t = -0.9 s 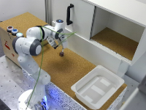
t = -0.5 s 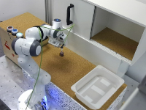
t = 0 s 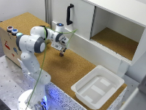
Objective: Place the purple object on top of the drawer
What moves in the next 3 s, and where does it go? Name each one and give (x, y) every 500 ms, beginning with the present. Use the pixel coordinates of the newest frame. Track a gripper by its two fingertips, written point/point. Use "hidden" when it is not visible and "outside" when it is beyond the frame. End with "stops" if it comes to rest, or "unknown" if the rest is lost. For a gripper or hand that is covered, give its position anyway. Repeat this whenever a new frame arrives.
small dark purple object: (62, 54) (62, 54) (62, 54) (61, 52) (61, 48) hidden (50, 26)
gripper: (64, 50)/(57, 47) (65, 52)/(59, 49) (65, 53)/(59, 50) (64, 52)/(61, 51) (63, 43)/(60, 42) (57, 29)/(54, 29) (50, 22)/(47, 23)

